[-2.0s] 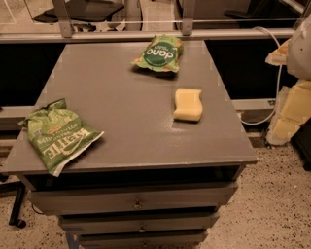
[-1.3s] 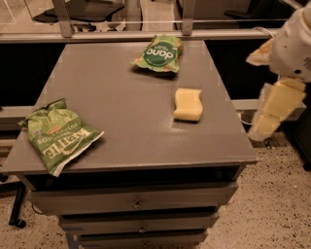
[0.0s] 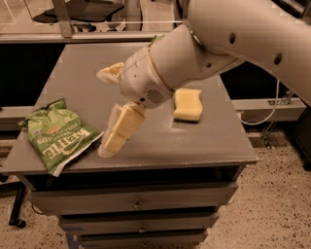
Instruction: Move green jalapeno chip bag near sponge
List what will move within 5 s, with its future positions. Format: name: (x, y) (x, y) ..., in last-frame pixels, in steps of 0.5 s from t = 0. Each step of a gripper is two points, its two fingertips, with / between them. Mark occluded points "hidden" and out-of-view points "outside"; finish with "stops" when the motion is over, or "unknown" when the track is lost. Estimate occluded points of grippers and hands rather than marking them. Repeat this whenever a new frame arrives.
green Kettle jalapeno chip bag: (59, 137) (59, 137) (59, 137) (59, 137) (59, 137) (60, 130) (64, 125) (83, 107) (103, 89) (99, 89) (119, 82)
robot gripper: (97, 75)/(103, 154) (92, 79)/(95, 157) (77, 93)/(73, 166) (68, 103)/(60, 170) (62, 112)/(55, 168) (55, 127)/(53, 152) (58, 128)/(57, 135) (77, 102)/(76, 109) (95, 77)/(94, 82) (92, 76)/(92, 81) (113, 70)/(113, 75)

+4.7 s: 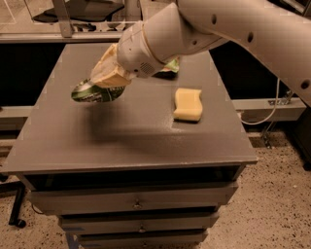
green Kettle jalapeno chip bag: (99, 89) (129, 79) (154, 74) (177, 70) (200, 67) (207, 70) (213, 73) (213, 78) (205, 82) (197, 86) (194, 87)
yellow sponge: (188, 105) (188, 105) (188, 105) (188, 105) (188, 105) (188, 105) (188, 105) (188, 105) (185, 109) (181, 114) (179, 116)
robot gripper: (91, 76)/(91, 82) (123, 67)/(124, 72) (151, 61)/(152, 66) (177, 57)/(177, 62) (203, 53)/(203, 58) (209, 61)/(210, 65) (216, 68)/(217, 72) (217, 75)/(217, 80) (209, 80)/(210, 85) (200, 82)/(200, 87) (197, 83)/(198, 88)

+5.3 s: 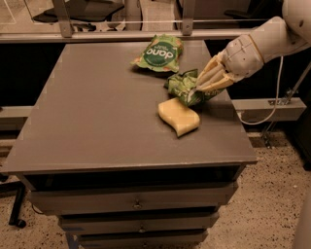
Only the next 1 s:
robot gripper: (196, 84)/(197, 89) (194, 65)/(209, 102) (205, 39)/(225, 107)

